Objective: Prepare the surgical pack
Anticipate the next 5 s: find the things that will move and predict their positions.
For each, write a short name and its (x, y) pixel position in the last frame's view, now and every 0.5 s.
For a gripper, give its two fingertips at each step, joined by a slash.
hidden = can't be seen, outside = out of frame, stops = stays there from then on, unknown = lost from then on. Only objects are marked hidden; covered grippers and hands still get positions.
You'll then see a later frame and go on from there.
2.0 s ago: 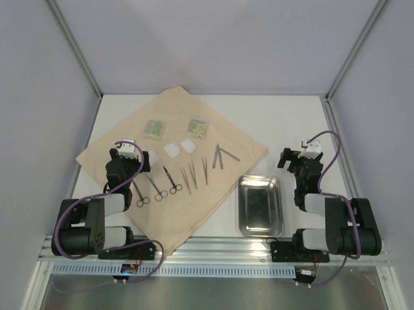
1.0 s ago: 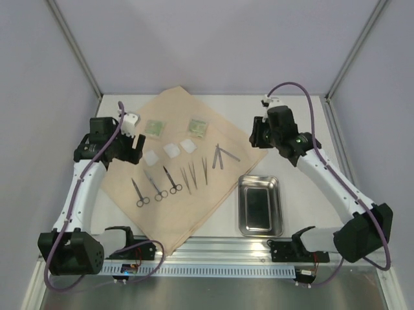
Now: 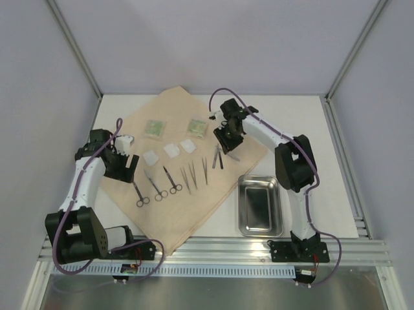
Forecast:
steel scalpel handle: (215, 156) (215, 156) (215, 156) (215, 156) (215, 156) (215, 156) (220, 160) (256, 208) (250, 207) (247, 206) (246, 205)
robot's right gripper: (225, 153)/(230, 150) (226, 156)/(231, 153) (221, 148)/(227, 146) (213, 152)/(219, 152) (214, 157)/(218, 157) (216, 157)/(217, 157) (221, 156)/(221, 156) (255, 209)/(256, 210) (250, 216)/(251, 216) (246, 214)/(252, 214) (227, 155)/(231, 154)

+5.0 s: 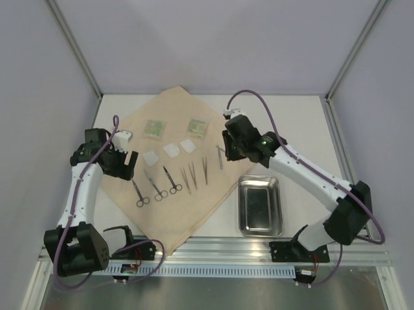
steel scalpel handle: (228, 154) (228, 154) (228, 154) (229, 154) (229, 153) (231, 152) (240, 138) (255, 199) (249, 203) stops
robot's right gripper: (226, 155)/(231, 154) (221, 152)/(226, 149) (221, 154)/(226, 151) (225, 152)/(230, 149) (228, 153)/(231, 151) (230, 151)/(231, 151) (237, 131)/(238, 131) (256, 196)/(257, 196) (246, 209)/(247, 209) (244, 213)/(245, 213) (243, 198)/(250, 199)

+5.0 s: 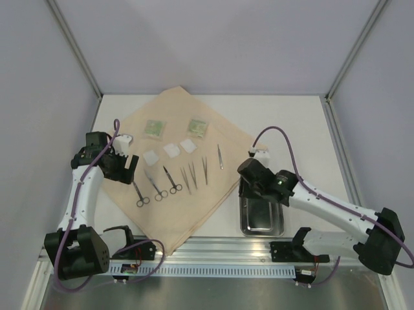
steel scalpel handle: (220, 157) (220, 157) (220, 157) (219, 157) (219, 156) (219, 153) (237, 169) (247, 202) (247, 208) (246, 211) (246, 211)
robot's right gripper: (240, 191)/(249, 192) (218, 160)/(229, 159) (214, 154)/(221, 153) (216, 158)/(222, 157) (219, 158)/(219, 158) (220, 157)/(220, 157) (237, 167)/(237, 167) (247, 207)/(247, 207) (246, 211)/(246, 211) (245, 213)/(245, 213) (248, 198)/(254, 200)

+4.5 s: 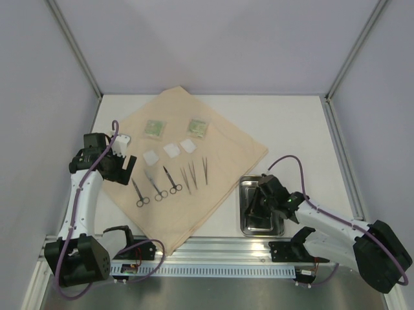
steel tweezers: (205, 170) (205, 170) (205, 170) (205, 170) (205, 170) (207, 170) (217, 167) (230, 170) (258, 210) (255, 212) (254, 210)
robot's left gripper: (108, 173)/(129, 179) (108, 175)/(128, 181) (98, 189)/(120, 194) (89, 199)/(113, 205) (94, 180)/(116, 185) (94, 177)/(116, 182) (94, 177)/(117, 182) (102, 173)/(124, 179) (102, 173)/(124, 180) (101, 178)/(123, 184) (101, 179)/(123, 186)
robot's right gripper: (245, 213)/(246, 214) (247, 193)/(254, 195) (214, 154)/(228, 153) (204, 168)/(212, 167) (199, 168)/(208, 167) (203, 172)/(208, 172) (207, 171)/(207, 171) (237, 174)/(237, 174) (258, 210)/(258, 210) (256, 212)/(256, 212) (253, 213)/(254, 213)

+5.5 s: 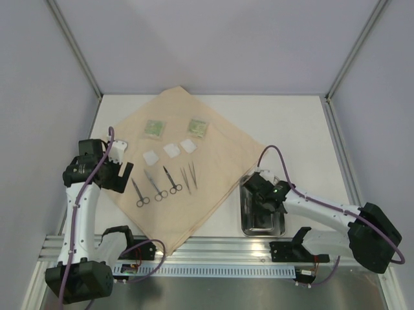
steel tweezers: (193, 175) (193, 175) (193, 175) (193, 175) (197, 172) (205, 159) (254, 202) (260, 213) (256, 209) stops
robot's right gripper: (253, 212)/(257, 212) (223, 173)/(232, 172) (194, 172)/(202, 170) (193, 179)/(200, 177) (197, 178)/(197, 178) (201, 161)/(201, 161) (260, 208)/(260, 208) (262, 214)/(262, 214) (256, 211)/(256, 211) (254, 211)/(256, 211) (237, 190)/(241, 190)

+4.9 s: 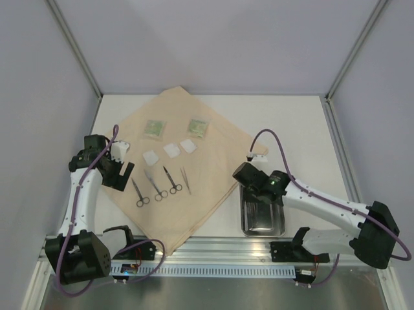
steel tweezers: (186, 180) (186, 180) (186, 180) (186, 181) (208, 173) (244, 198) (264, 218) (259, 214) stops
robot's left gripper: (102, 180)/(123, 188) (95, 189)/(116, 195) (95, 187)/(116, 193) (95, 186)/(116, 193) (93, 186)/(114, 192) (95, 187)/(117, 194) (96, 188)/(118, 195) (96, 189)/(118, 196) (97, 189)/(118, 196) (97, 184)/(119, 191) (94, 176)/(117, 178)
robot's right gripper: (245, 197)/(249, 197) (195, 177)/(201, 175) (183, 181)/(188, 179) (188, 185)/(188, 184) (199, 172)/(199, 172) (260, 214)/(260, 214) (263, 220)/(263, 220) (259, 218)/(259, 218) (256, 215)/(260, 215) (218, 177)/(224, 176) (166, 171)/(171, 169)

